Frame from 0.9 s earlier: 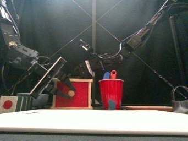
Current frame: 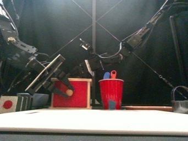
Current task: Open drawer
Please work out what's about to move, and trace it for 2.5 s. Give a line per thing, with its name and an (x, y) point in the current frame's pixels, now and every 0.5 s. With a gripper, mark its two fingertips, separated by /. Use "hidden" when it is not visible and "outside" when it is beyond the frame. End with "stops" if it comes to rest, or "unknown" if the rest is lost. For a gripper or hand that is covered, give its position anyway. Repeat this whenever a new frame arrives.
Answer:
red drawer with wooden knob: (70, 94) (69, 94) (68, 93) (67, 93) (65, 93) (65, 93)
robot's left gripper: (65, 96)/(73, 85) (64, 96)/(73, 85) (61, 96)/(71, 84) (59, 96)/(70, 83) (57, 98)/(69, 84) (56, 99)/(68, 85)

